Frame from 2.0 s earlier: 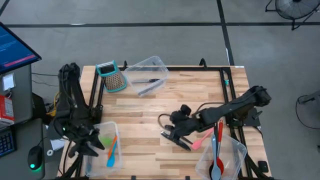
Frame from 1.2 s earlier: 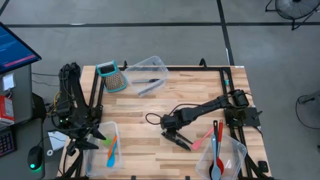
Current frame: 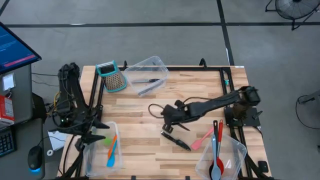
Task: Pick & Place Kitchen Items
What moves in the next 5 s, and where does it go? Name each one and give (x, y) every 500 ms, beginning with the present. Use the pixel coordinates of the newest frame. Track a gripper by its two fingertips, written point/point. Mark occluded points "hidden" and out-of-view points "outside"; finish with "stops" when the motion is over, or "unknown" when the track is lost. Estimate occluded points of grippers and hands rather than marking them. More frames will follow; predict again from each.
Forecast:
small all-black knife: (180, 125) (164, 118) (154, 123) (152, 130) (151, 131) (151, 131) (152, 133) (154, 134) (155, 129) (163, 112) (181, 93)
robot's left gripper: (109, 128)/(105, 136) (119, 122)/(117, 130) (135, 128)/(129, 140) (147, 129)/(139, 139) (153, 128)/(145, 137) (156, 137)/(148, 144) (153, 142)/(152, 143) (153, 143)/(153, 143) (157, 136)/(157, 136) (154, 106)/(154, 106) (149, 95)/(150, 95)
robot's right gripper: (165, 116)/(166, 114) (156, 109)/(157, 107) (152, 126)/(151, 123) (150, 130)/(149, 128) (150, 131)/(149, 129) (150, 132)/(149, 129) (152, 135)/(150, 132) (151, 134)/(149, 130) (150, 130)/(146, 121) (170, 122)/(166, 113) (169, 117)/(169, 111)

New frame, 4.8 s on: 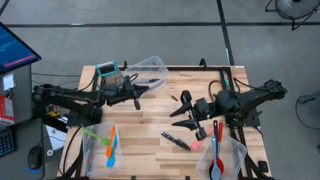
small all-black knife: (174, 98) (190, 84) hidden hidden hidden hidden hidden (182, 83) (173, 75) (155, 66) (143, 68)
robot's left gripper: (149, 87)/(149, 87) (149, 102)/(150, 104) (149, 112)/(148, 119) (148, 114)/(148, 121) (148, 118)/(147, 124) (148, 118)/(147, 124) (147, 120)/(146, 126) (146, 124)/(145, 130) (136, 131)/(134, 136) (122, 129)/(118, 134) (119, 133)/(115, 138)
robot's right gripper: (171, 124)/(169, 116) (175, 98)/(180, 93) (173, 91)/(178, 84) (175, 89)/(183, 88) (177, 86)/(185, 87) (177, 90)/(185, 91) (182, 93)/(183, 93) (183, 100)/(184, 99) (184, 90)/(185, 89) (169, 75)/(169, 73) (160, 68)/(160, 66)

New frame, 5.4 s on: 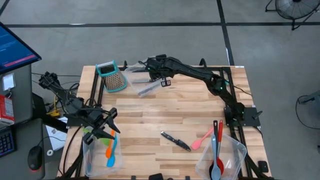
small all-black knife: (145, 71) (144, 73) (145, 75) (146, 77) stops
black knife with silver-capped handle: (176, 141) (176, 141) (176, 141) (176, 141) (176, 141) (176, 141) (176, 141) (176, 141) (177, 140) (176, 136) (166, 131)
robot's right gripper: (162, 70)/(162, 69) (161, 72)/(160, 71) (161, 74)/(161, 73) (158, 74)/(158, 71) (165, 75)/(168, 64) (176, 122)/(179, 111) (174, 145)/(177, 134) (173, 143)/(175, 133) (176, 139)/(177, 134) (174, 135)/(174, 134) (157, 127)/(158, 125)

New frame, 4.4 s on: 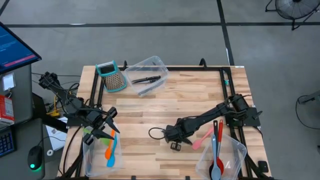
black knife with silver-capped handle: (178, 138) (168, 132) (164, 131) (173, 139) (159, 105) (146, 62) (146, 65) (146, 68) (146, 72) (146, 78) (147, 83)
robot's right gripper: (175, 136)/(176, 134) (161, 129)/(162, 127) (164, 136)/(162, 132) (175, 149)/(173, 145) (155, 103)/(155, 100) (145, 64)/(145, 62) (144, 69)/(145, 67) (145, 73)/(145, 71) (147, 73)/(147, 71) (147, 73)/(148, 70) (149, 71)/(153, 64)

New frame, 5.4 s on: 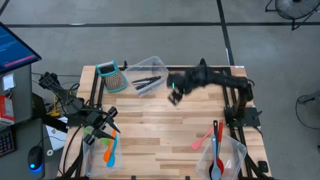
pink spatula: (202, 139) (202, 139) (202, 139) (202, 139) (202, 139) (202, 140) (202, 141) (202, 141) (203, 140) (202, 139) (198, 131)
robot's right gripper: (175, 95)/(182, 88) (187, 137)/(187, 127) (193, 146)/(192, 138) (193, 139)/(193, 138) (195, 141)/(195, 141) (196, 146)/(196, 146) (190, 140)/(190, 140) (186, 132)/(186, 132) (197, 147)/(197, 147) (199, 148)/(199, 148) (188, 129)/(188, 129)

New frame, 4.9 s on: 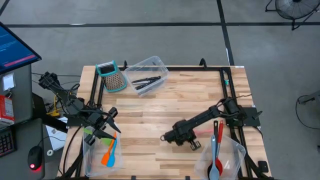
pink spatula: (198, 133) (197, 126) (197, 126) (197, 127) (197, 127) (186, 120) (159, 108) (146, 116) (144, 120) (144, 121) (141, 119)
robot's left gripper: (120, 133)/(116, 139) (120, 133)/(116, 138) (120, 133)/(116, 138) (120, 133)/(116, 138) (120, 133)/(116, 138) (120, 133)/(116, 138) (124, 127)/(121, 132) (137, 119)/(134, 131) (143, 121)/(140, 133) (146, 126)/(144, 131) (144, 130)/(144, 130)
robot's right gripper: (191, 134)/(191, 134) (179, 115)/(179, 115) (188, 119)/(189, 114) (190, 129)/(192, 118) (189, 125)/(190, 122) (177, 117)/(177, 116) (151, 105)/(152, 102) (143, 117)/(143, 114) (140, 121)/(140, 119) stops

